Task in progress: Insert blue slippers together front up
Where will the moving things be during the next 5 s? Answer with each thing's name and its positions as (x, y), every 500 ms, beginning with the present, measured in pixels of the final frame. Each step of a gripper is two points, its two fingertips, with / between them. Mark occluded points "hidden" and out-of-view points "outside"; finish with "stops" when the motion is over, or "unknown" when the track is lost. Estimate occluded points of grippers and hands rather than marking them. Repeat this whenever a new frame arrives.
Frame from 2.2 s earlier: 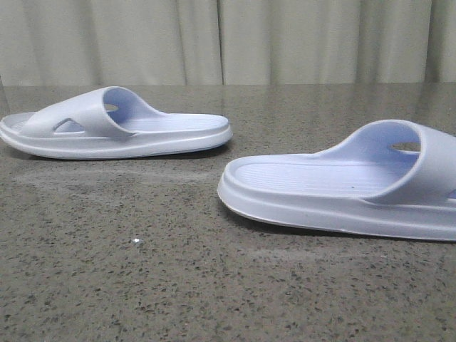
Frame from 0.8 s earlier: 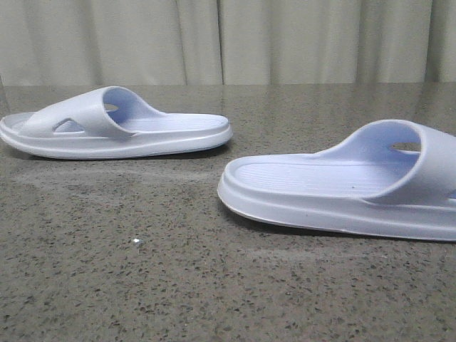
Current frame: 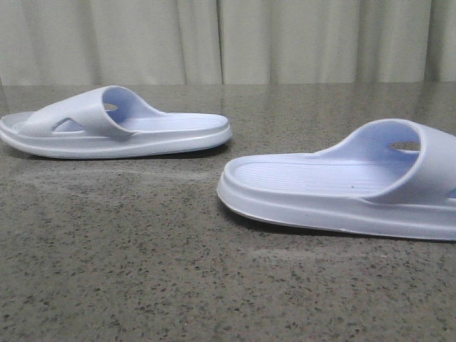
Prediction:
pale blue slipper: (115, 127) (115, 127) (115, 127) (115, 127) (116, 127) (117, 126) (118, 125) (108, 111) (84, 86) (106, 74) (120, 91)
pale blue slipper: (382, 187) (382, 187) (378, 187) (359, 190) (355, 189) (356, 188) (357, 187) (352, 133) (341, 46) (290, 48) (254, 76)
left gripper: outside outside outside outside outside outside (35, 113)/(20, 138) outside outside outside (31, 51)/(20, 69)
right gripper: outside outside outside outside outside outside outside outside outside (389, 26)/(406, 37) (346, 72)/(360, 85)

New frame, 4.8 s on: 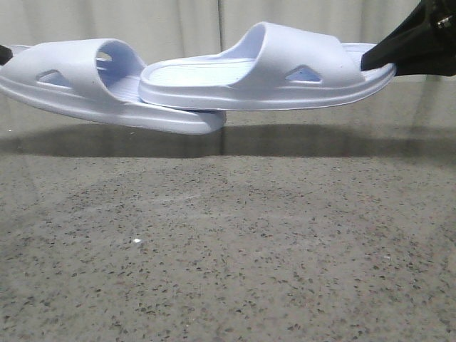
pale blue slipper: (108, 88) (138, 96) (145, 104) (152, 112) (166, 121) (169, 126) stops
pale blue slipper: (267, 73) (234, 82) (234, 89) (234, 96) (243, 101) stops
left gripper: (12, 53)/(3, 72) (58, 47)/(46, 66) (64, 62)/(52, 79) (69, 76)/(58, 92) (73, 68)/(62, 82) (56, 19)/(47, 28) outside outside outside outside outside
right gripper: (361, 63)/(375, 76) (322, 85)/(337, 98) (343, 64)/(355, 80) (364, 42)/(373, 63) (375, 27)/(382, 49) (382, 13)/(387, 29) outside outside outside outside outside

